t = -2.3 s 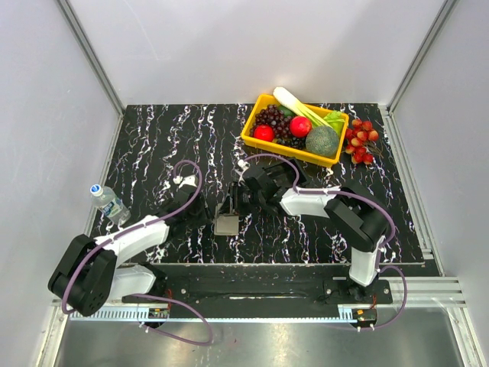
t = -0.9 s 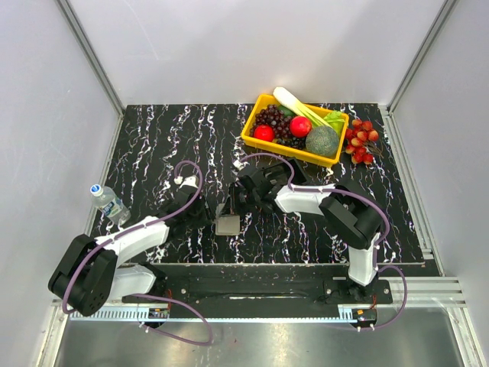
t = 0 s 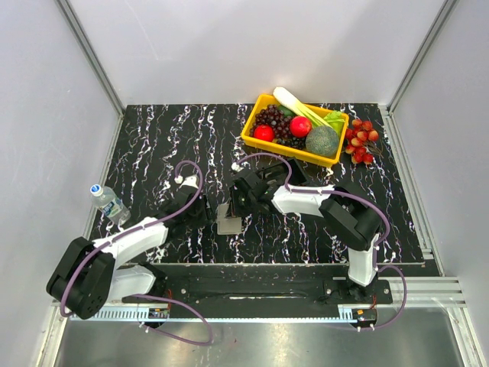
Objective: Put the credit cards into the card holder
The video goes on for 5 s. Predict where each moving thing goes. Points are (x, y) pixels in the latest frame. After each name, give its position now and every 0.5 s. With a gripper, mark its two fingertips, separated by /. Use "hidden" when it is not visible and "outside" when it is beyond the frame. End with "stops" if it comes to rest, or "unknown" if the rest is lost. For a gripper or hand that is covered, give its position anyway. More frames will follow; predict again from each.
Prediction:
robot's left gripper: (206, 218)/(215, 216) (207, 210)/(218, 209) (214, 200)/(224, 199) (214, 208)/(223, 208) (217, 208)/(224, 208) stops

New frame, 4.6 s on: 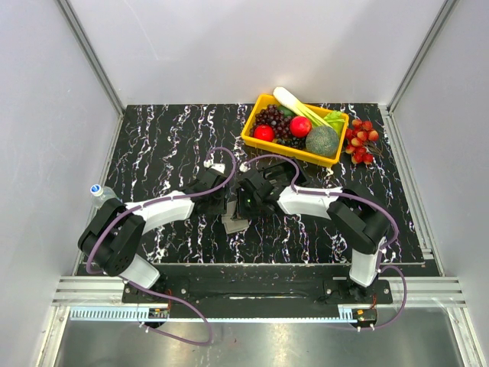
robot's left gripper: (217, 207)/(224, 208) (217, 207)/(224, 208) (218, 207)/(224, 208) (218, 207)/(224, 208) (218, 207)/(224, 208) (218, 207)/(224, 207) (219, 206)/(224, 207) (217, 208)/(222, 208) (225, 210)/(230, 210) (229, 211)/(229, 211) (229, 211)/(229, 211)

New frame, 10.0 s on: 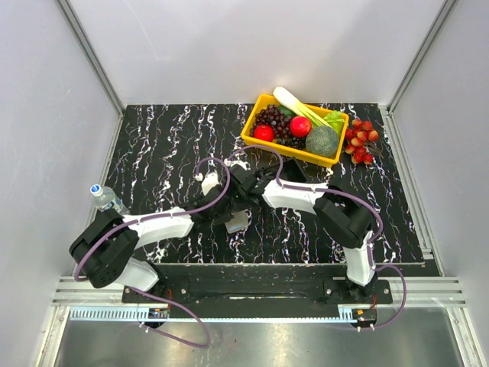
robot's left gripper: (229, 214)/(229, 214) (226, 216)/(227, 216) (220, 215)/(227, 214) (216, 211)/(227, 210) (219, 211)/(224, 210) (220, 210)/(224, 210) (220, 210)/(223, 210) (220, 212)/(223, 211) (220, 212)/(223, 212) (220, 207)/(226, 207) (222, 205)/(226, 205)

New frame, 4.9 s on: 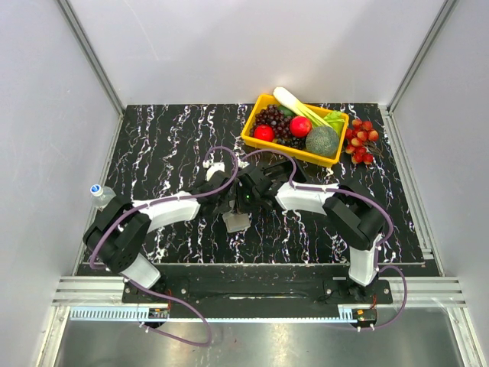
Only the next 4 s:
robot's left gripper: (221, 205)/(225, 205) (223, 204)/(226, 204) (223, 204)/(226, 204) (218, 207)/(224, 207) (228, 207)/(232, 208) (229, 210)/(231, 210) (230, 210)/(231, 210) (233, 207)/(233, 207) (232, 206)/(232, 206)

